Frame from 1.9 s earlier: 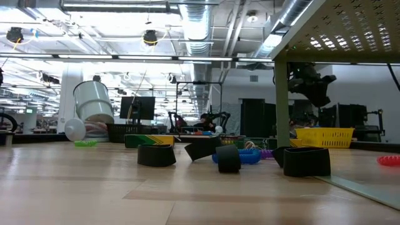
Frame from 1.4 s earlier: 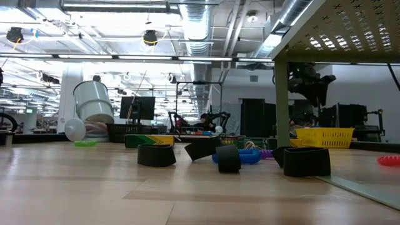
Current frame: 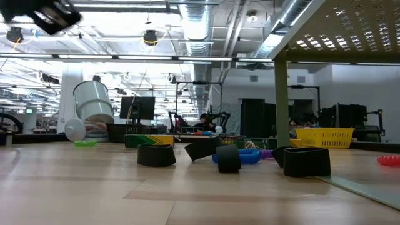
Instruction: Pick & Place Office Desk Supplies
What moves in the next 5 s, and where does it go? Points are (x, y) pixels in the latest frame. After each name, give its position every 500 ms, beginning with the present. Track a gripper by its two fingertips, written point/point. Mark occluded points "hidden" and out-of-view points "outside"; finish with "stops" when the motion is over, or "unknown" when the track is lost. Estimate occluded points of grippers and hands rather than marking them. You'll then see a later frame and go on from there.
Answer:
black elastic band: (156, 156) (156, 156) (156, 156) (168, 110) (166, 42) (163, 9) (165, 3) (166, 1) (166, 1) hidden (248, 21)
robot's left gripper: (13, 25)/outside (138, 113)/(116, 108) (157, 150)/(137, 150) (155, 140)/(154, 140) (185, 4)/(185, 3) outside outside outside outside outside outside
robot's right gripper: outside outside outside outside outside outside outside outside outside outside (230, 10)/(230, 10)

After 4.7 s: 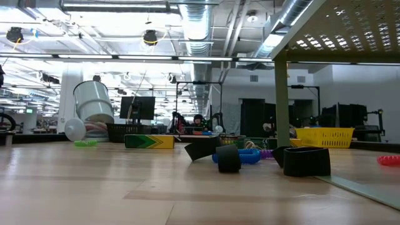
black elastic band: hidden (255, 32) (291, 86) (316, 109) (326, 113) hidden hidden hidden hidden hidden hidden
robot's left gripper: outside outside outside outside outside outside outside outside outside (167, 69)/(153, 60) (209, 133)/(204, 133)
robot's right gripper: outside (255, 47)/(255, 47) (296, 95)/(296, 95) (317, 108)/(317, 108) (323, 106)/(325, 106) (320, 106)/(324, 105) (313, 105)/(322, 104) (292, 79)/(301, 81) outside outside outside

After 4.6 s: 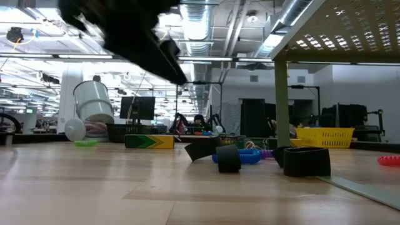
black elastic band: (204, 148) (203, 148) (202, 148) (204, 140) (207, 126) (210, 112) (203, 79) (194, 41) (189, 18) stops
robot's left gripper: (187, 87)/(176, 80) (208, 136)/(203, 135) (209, 138)/(207, 138) (210, 137)/(208, 137) (209, 144)/(207, 143) (211, 132)/(211, 132) (221, 21)/(221, 21) outside outside outside outside

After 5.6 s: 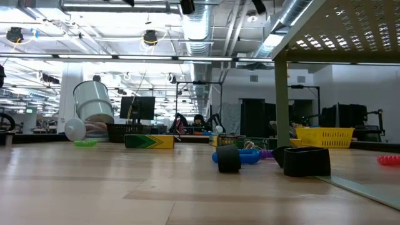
black elastic band: (258, 5) hidden (305, 96) (313, 111) (317, 112) hidden hidden hidden hidden hidden hidden
robot's left gripper: outside outside outside outside outside outside outside (154, 43)/(154, 33) (178, 83)/(172, 74) (236, 131)/(236, 128) (235, 158)/(235, 156)
robot's right gripper: (254, 2)/(254, 2) (284, 63)/(284, 63) (308, 99)/(308, 99) (317, 111)/(317, 111) (318, 112)/(320, 112) (311, 109)/(318, 109) (301, 91)/(309, 93) outside/(252, 4) outside outside outside

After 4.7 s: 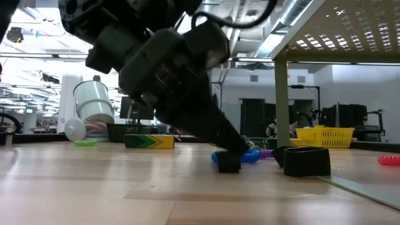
black elastic band: (228, 161) (220, 163) (196, 162) (185, 159) (201, 95) hidden hidden hidden hidden hidden hidden
robot's left gripper: (244, 152)/(244, 150) (226, 167)/(224, 165) (193, 171)/(187, 171) (178, 170)/(175, 170) (199, 98)/(199, 98) (217, 1)/(217, 1) outside outside outside outside outside

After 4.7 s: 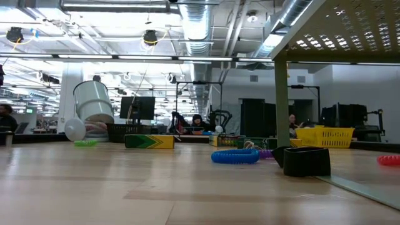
black elastic band: hidden hidden hidden (291, 85) (326, 114) (327, 116) hidden hidden hidden hidden hidden
robot's left gripper: outside outside outside outside outside outside outside outside outside (187, 43)/(174, 28) (267, 106)/(271, 92)
robot's right gripper: outside outside (274, 29)/(274, 29) (293, 84)/(293, 84) (322, 105)/(322, 105) (327, 104)/(327, 104) (318, 104)/(324, 103) (304, 92)/(311, 93) outside/(262, 5) outside outside

